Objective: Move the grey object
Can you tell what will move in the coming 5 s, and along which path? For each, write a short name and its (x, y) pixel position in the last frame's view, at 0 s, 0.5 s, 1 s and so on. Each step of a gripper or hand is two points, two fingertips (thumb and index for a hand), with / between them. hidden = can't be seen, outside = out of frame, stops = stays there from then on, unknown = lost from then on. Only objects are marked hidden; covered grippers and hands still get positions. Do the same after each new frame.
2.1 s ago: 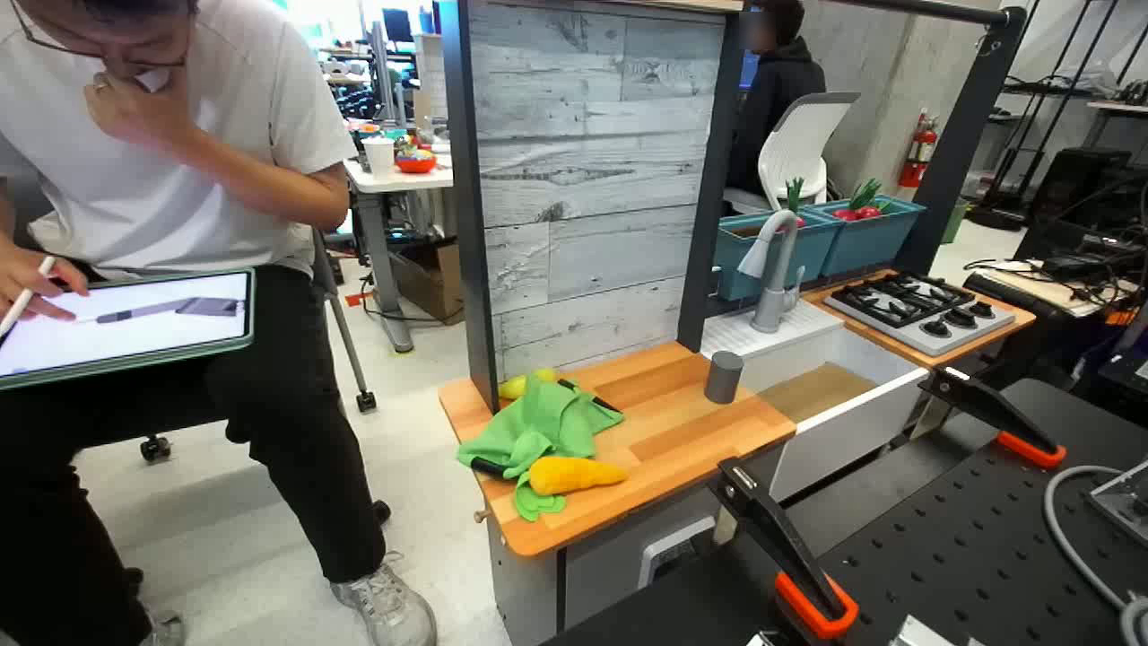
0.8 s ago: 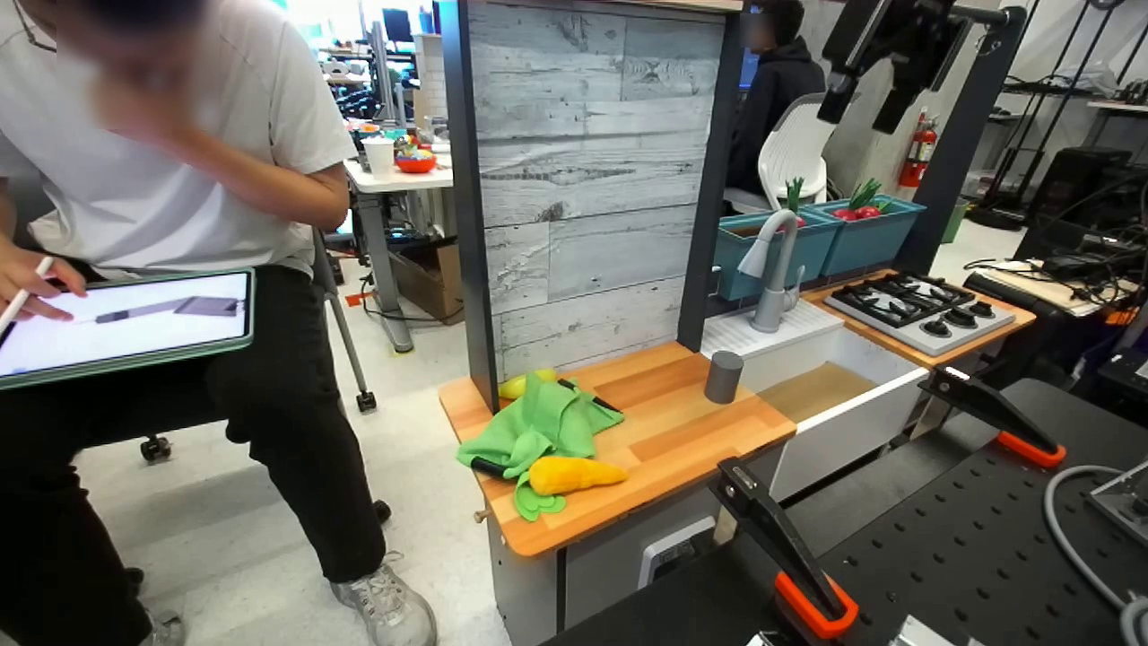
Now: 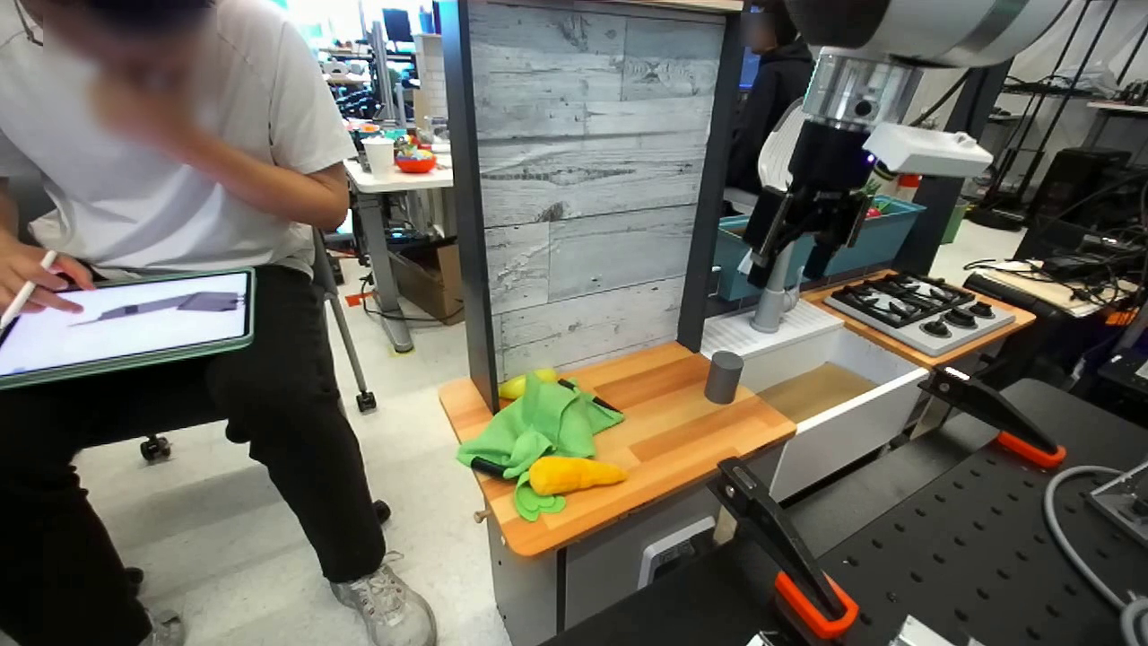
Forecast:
human hand on the left: (91, 287)/(83, 310) (108, 290)/(89, 321) (111, 287)/(95, 316) (115, 287)/(97, 314) (124, 295)/(102, 317) (124, 296)/(99, 316) (120, 299)/(102, 322) (119, 303)/(102, 327) (118, 302)/(103, 327) (104, 301)/(93, 324) (98, 304)/(84, 324)
gripper: (808, 278)/(759, 285) (804, 325)/(755, 335) (790, 347)/(743, 358) (754, 352)/(707, 364) (730, 362)/(698, 371) (716, 366)/(705, 370) (708, 364)/(698, 368) (721, 347)/(685, 356) (734, 355)/(688, 367) (754, 376)/(707, 390) (770, 377)/(724, 393)

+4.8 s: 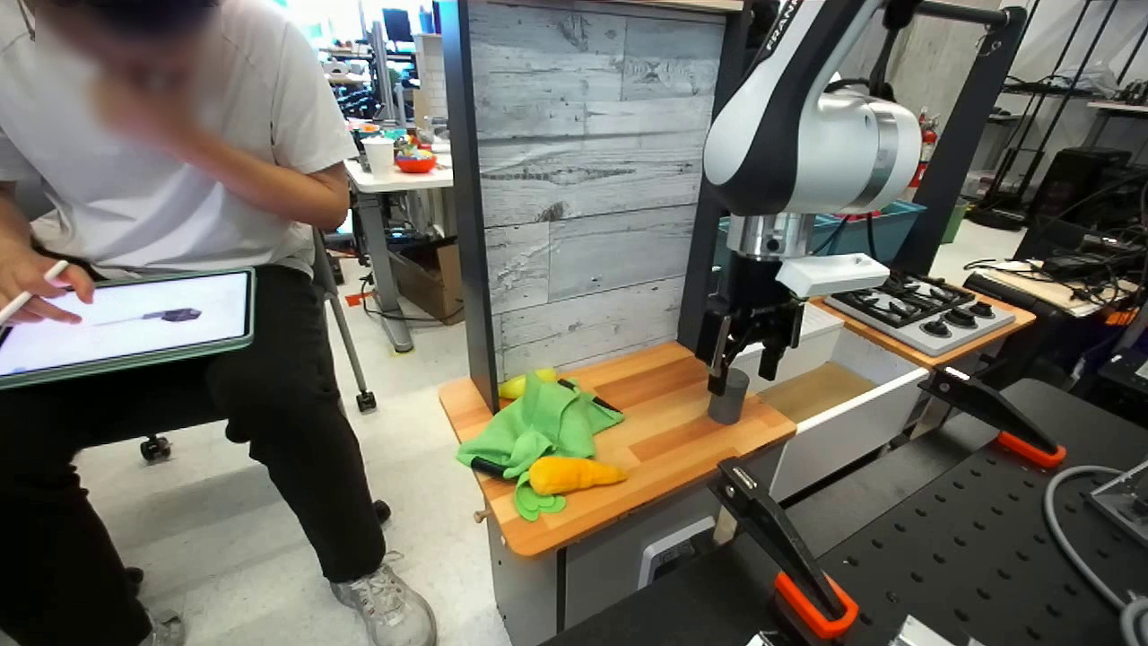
grey cylinder: (726, 395) (726, 395) (726, 395) (722, 393) (721, 393) (721, 393) (724, 391) (727, 389) (729, 387) (722, 382) (697, 367)
human hand on the left: (90, 301)/(81, 321) (111, 308)/(89, 329) (120, 310)/(79, 332) (120, 310)/(79, 332) (113, 303)/(80, 326) (117, 307)/(85, 331) (116, 298)/(86, 320) (114, 284)/(85, 305) (122, 260)/(99, 280) (206, 160)/(212, 186) (225, 139)/(243, 151)
gripper: (764, 378)/(718, 393) (773, 379)/(728, 395) (760, 393)/(732, 404) (748, 398)/(743, 400) (759, 387)/(732, 398) (764, 362)/(721, 378) (760, 365)/(718, 383) (761, 373)/(718, 391) (749, 384)/(728, 393) (743, 379)/(725, 387) (715, 360)/(697, 368)

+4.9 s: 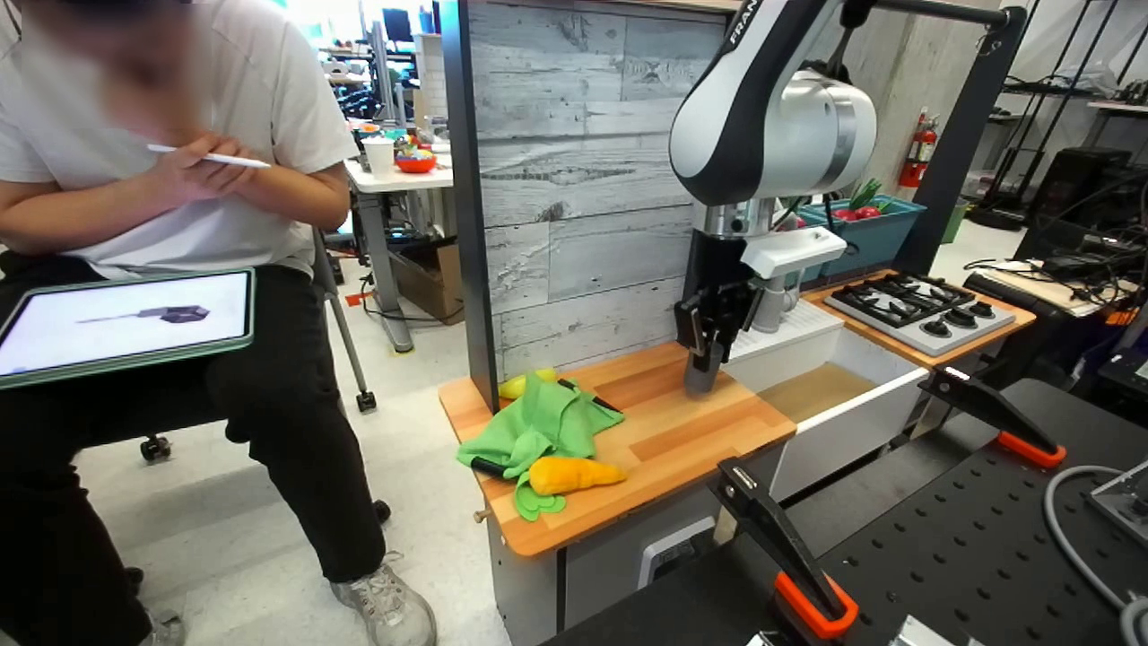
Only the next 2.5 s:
grey cylinder: (701, 366) (666, 373) (649, 397) (653, 409) stops
human hand on the right: (179, 66)/(118, 72) (178, 68)/(117, 72) (178, 70)/(117, 72) (176, 71)/(115, 72) (176, 72)/(115, 72) (128, 57)/(94, 62)
gripper: (720, 361)/(702, 369) (684, 368)/(666, 377) (669, 386)/(652, 398) (674, 406)/(657, 418) (689, 398)/(654, 426) (685, 382)/(646, 411)

